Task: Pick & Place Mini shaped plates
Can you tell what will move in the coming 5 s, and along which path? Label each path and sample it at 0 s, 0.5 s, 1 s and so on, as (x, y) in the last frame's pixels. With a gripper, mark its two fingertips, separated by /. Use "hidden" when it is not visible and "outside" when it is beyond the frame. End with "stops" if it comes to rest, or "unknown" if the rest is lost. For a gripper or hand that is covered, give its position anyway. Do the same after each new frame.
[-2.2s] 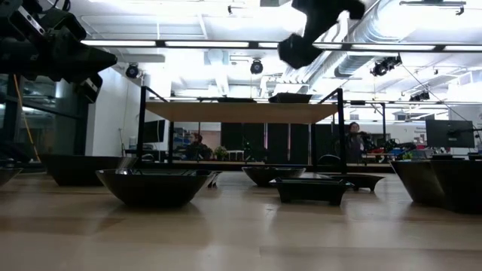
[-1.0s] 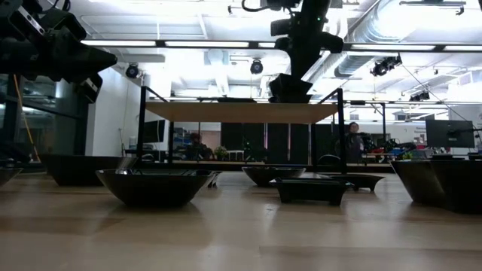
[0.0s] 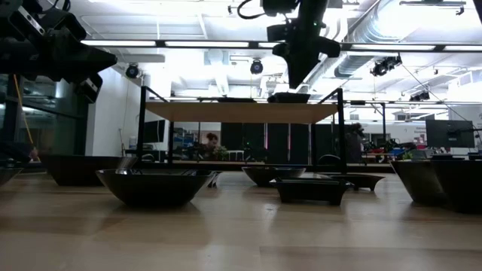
robot's right gripper: (294, 90)/(293, 89) (297, 80)/(295, 79) (315, 65)/(314, 67) (346, 40)/(344, 46) (373, 18)/(368, 26) (426, 38)/(414, 49) (479, 96)/(459, 106) (479, 143)/(469, 148) outside outside outside

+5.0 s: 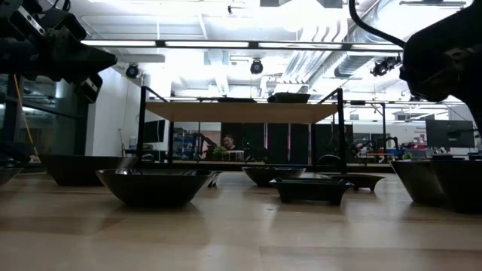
black fan-shaped dish: (447, 184) (445, 184) (448, 185) (447, 181) (433, 146) (386, 66) (331, 28) (299, 28) (288, 45) (287, 65) (287, 84)
robot's right gripper: outside outside outside outside (480, 144)/(480, 144) (414, 81)/(414, 81) (341, 37)/(341, 37) (314, 37)/(314, 37) (298, 55)/(298, 56) (294, 82)/(294, 82) (297, 88)/(298, 89)

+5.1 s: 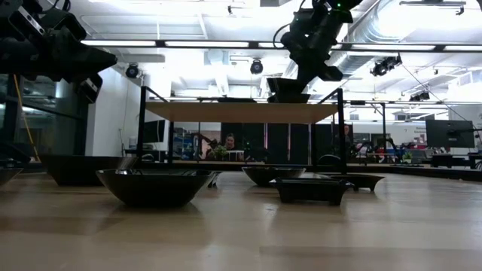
robot's right gripper: (298, 89)/(298, 89) (298, 92)/(298, 92) (299, 94)/(300, 95) (298, 93)/(303, 96) (304, 76)/(309, 81) (341, 59)/(346, 63) (389, 62)/(394, 67) (402, 75)/(408, 83) (371, 116)/(381, 123) (313, 147)/(334, 160) (285, 159)/(308, 171)

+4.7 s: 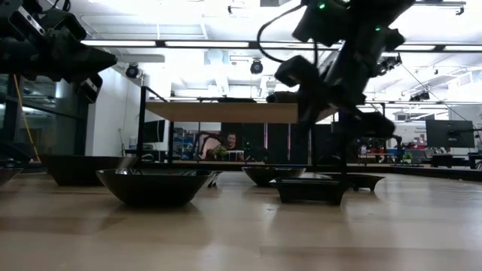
shallow black round dish: (273, 176) (273, 176) (273, 176) (273, 176) (270, 170) (257, 129) (243, 65) (242, 43) (236, 54) (230, 65) (232, 76)
robot's right gripper: (296, 147)/(319, 161) (284, 166)/(306, 177) (287, 171)/(301, 178) (291, 173)/(296, 176) (293, 174)/(293, 174) (282, 133)/(282, 133) (257, 65)/(257, 65) (264, 42)/(264, 42) (264, 53)/(264, 53) (247, 65)/(247, 65) (245, 84)/(245, 84)

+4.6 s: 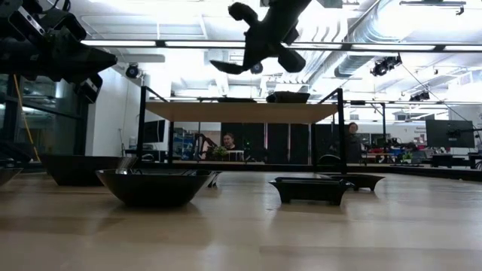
shallow black round dish: (229, 67) (232, 78) (236, 90) (235, 92) (235, 95) (235, 98) stops
robot's right gripper: (245, 70)/(245, 70) (248, 86)/(248, 86) (251, 90)/(251, 90) (251, 90)/(253, 92) (248, 87)/(253, 92) (246, 84)/(253, 91) (245, 84)/(253, 90) (239, 58)/(248, 66) (244, 24)/(253, 33) (282, 25)/(289, 35) (326, 36)/(328, 48)

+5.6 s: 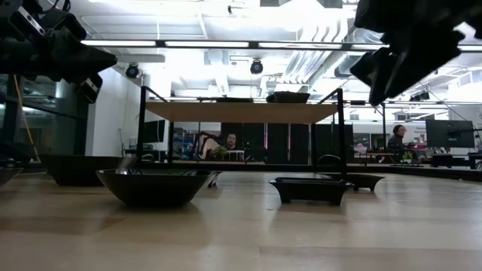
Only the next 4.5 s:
black footed square plate: (351, 181) (351, 181) (351, 181) (351, 181) (351, 181) (348, 181) (339, 171) (322, 123) (299, 50) (280, 30)
robot's left gripper: (112, 59)/(112, 59) (112, 59)/(112, 59) (112, 59)/(112, 59) (112, 59)/(112, 59) (112, 59)/(112, 59) (112, 59)/(112, 59) (112, 59)/(112, 59) (112, 59)/(112, 59) (112, 59)/(112, 59) (122, 62)/(122, 62)
robot's right gripper: (385, 98)/(371, 104) (383, 157)/(365, 155) (366, 173)/(352, 167) (367, 183)/(352, 177) (365, 188)/(350, 181) (361, 192)/(352, 187) (353, 187)/(353, 186) (332, 121)/(332, 121) (316, 50)/(316, 50) (296, 28)/(296, 28)

